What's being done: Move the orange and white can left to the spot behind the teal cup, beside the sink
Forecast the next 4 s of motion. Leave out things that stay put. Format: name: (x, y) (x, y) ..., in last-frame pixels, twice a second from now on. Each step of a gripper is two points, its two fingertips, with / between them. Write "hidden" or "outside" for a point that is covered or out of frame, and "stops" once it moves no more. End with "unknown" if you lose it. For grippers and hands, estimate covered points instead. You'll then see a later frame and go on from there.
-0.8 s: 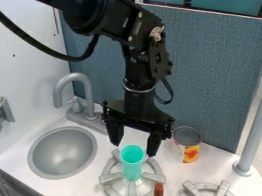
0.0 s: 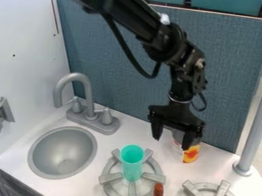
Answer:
orange and white can: (186, 144) (186, 144) (186, 144) (185, 146) (167, 143) (146, 139) (126, 137) stops
black gripper: (157, 140)/(185, 150) (170, 140)/(197, 150) (177, 140)/(202, 151) (177, 144)/(202, 155) (160, 142)/(183, 154) (138, 138)/(160, 150) (117, 135)/(139, 146) (122, 122)/(147, 131) (126, 114)/(151, 122)

